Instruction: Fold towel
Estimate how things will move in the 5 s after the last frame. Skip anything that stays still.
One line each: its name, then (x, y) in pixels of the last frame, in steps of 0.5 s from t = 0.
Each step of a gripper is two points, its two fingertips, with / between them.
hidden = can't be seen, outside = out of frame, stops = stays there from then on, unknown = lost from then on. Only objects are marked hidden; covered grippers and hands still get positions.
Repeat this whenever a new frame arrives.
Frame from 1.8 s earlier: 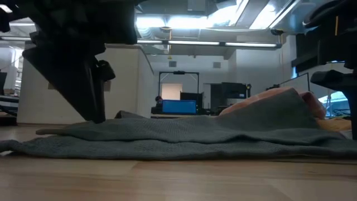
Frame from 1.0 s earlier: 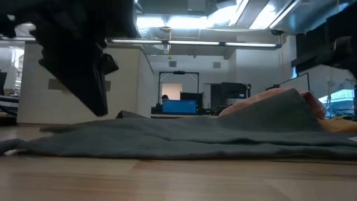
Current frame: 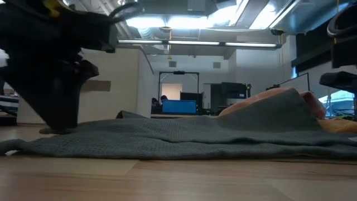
gray towel: (198, 135) (198, 135) (197, 134) (195, 130) (195, 130) (195, 130) (205, 110) (212, 92) (209, 87) (206, 87) (210, 90)
robot's left gripper: (71, 129)/(59, 132) (68, 134)/(53, 139) (63, 138)/(62, 139) (80, 80)/(80, 80) (86, 79)/(86, 79) (86, 78)/(86, 78) (94, 15)/(94, 15) outside outside outside outside
robot's right gripper: outside outside outside outside outside outside outside (349, 36)/(348, 36) (295, 9)/(295, 9) (288, 11)/(288, 11) (323, 38)/(323, 38)

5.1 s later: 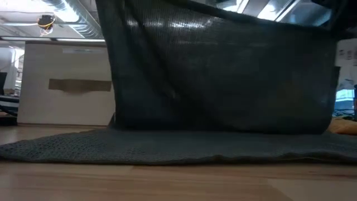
gray towel: (211, 90) (215, 88) (204, 89) (190, 118) (181, 136) (185, 138) (191, 142) (192, 143) stops
robot's left gripper: outside outside (32, 12)/(31, 11) (20, 50)/(6, 35) (106, 61)/(105, 52) (111, 121)/(113, 127) (97, 117)/(98, 126) (109, 94)/(109, 95) (104, 110)/(100, 108) (116, 122)/(112, 120) (95, 136)/(83, 139)
robot's right gripper: (334, 33)/(334, 33) outside outside outside outside outside/(320, 110) outside outside/(323, 90) (334, 106)/(313, 104) (316, 94)/(297, 90) (332, 116)/(308, 111)

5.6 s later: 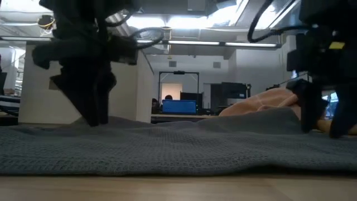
gray towel: (191, 146) (191, 146) (190, 145) (189, 143) (187, 140) (189, 128) (195, 91) (192, 83) (191, 105) (190, 131) (190, 137)
robot's left gripper: (103, 125)/(93, 127) (103, 121)/(93, 120) (86, 140)/(71, 145) (84, 141)/(70, 146) (77, 143)/(73, 144) (90, 111)/(90, 111) (98, 52)/(97, 52) (70, 19)/(70, 19) (24, 39)/(24, 38) (76, 98)/(74, 98) (131, 46)/(130, 34)
robot's right gripper: (335, 138)/(306, 132) (342, 150)/(312, 143) (341, 150)/(312, 143) (342, 151)/(313, 144) (327, 149)/(325, 148) (324, 132)/(324, 132) (297, 59)/(297, 59) (325, 27)/(325, 27) outside (337, 107)/(331, 108) outside

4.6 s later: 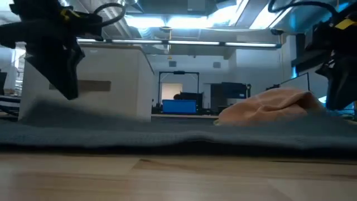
gray towel: (190, 137) (190, 137) (190, 137) (190, 137) (190, 137) (190, 137) (189, 137) (193, 135) (208, 125) (202, 121) (205, 119)
robot's left gripper: (73, 98)/(70, 98) (153, 45)/(152, 36) (185, 115)/(186, 116) (188, 116)/(188, 116) (198, 138)/(200, 140) (198, 139)/(199, 141) (201, 136)/(203, 138) (225, 137)/(230, 138) (225, 141)/(231, 142) (194, 100)/(195, 99) (206, 140)/(209, 143)
robot's right gripper: (340, 108)/(331, 109) outside outside outside (348, 128)/outside (341, 131)/(355, 151) (331, 136)/(333, 141) (330, 131)/(330, 132) (276, 66)/(276, 67) (262, 66)/(263, 67) (258, 59)/(258, 60)

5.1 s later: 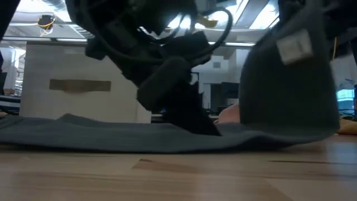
gray towel: (206, 118) (192, 118) (196, 117) (206, 112) (200, 111) (194, 112) (174, 120) (169, 126) (166, 131) (163, 133) (156, 135)
robot's left gripper: (217, 138)/(220, 141) (199, 89)/(201, 87) (169, 139)/(170, 144) (182, 129)/(183, 134) (99, 120)/(94, 124) (123, 141)/(123, 144) (110, 107)/(105, 105) (79, 57)/(73, 45) (110, 45)/(110, 35) (115, 117)/(116, 118) (100, 123)/(98, 122)
robot's right gripper: (252, 50)/(252, 51) (229, 49)/(230, 50) (229, 45)/(229, 46) (194, 49)/(194, 51) (194, 55)/(194, 57) (159, 57)/(159, 59) (152, 72)/(153, 73) (143, 53)/(150, 68) (142, 42)/(151, 67) (135, 92)/(145, 102) (134, 100)/(141, 111)

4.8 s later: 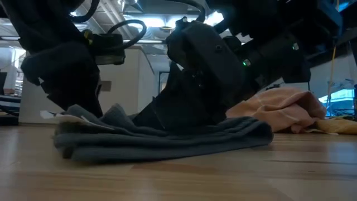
gray towel: (159, 136) (152, 134) (150, 136) (110, 143) (103, 144) (105, 143) (105, 143) (69, 137) (28, 131) (22, 130) (14, 128)
robot's left gripper: (100, 139)/(99, 141) (109, 103)/(107, 95) (74, 152)/(70, 150) (103, 70)/(98, 55) (92, 143)/(89, 143) (147, 59)/(147, 46) (167, 105)/(165, 103) (86, 141)/(90, 143) (28, 107)/(33, 107) (20, 136)/(12, 140) outside
robot's right gripper: (133, 140)/(142, 144) (148, 77)/(157, 81) (153, 136)/(164, 134) (169, 62)/(173, 69) (181, 150)/(182, 142) (200, 31)/(197, 48) outside (333, 24)/(308, 44) (330, 18)/(305, 39) (323, 22)/(301, 42) (324, 22)/(301, 42)

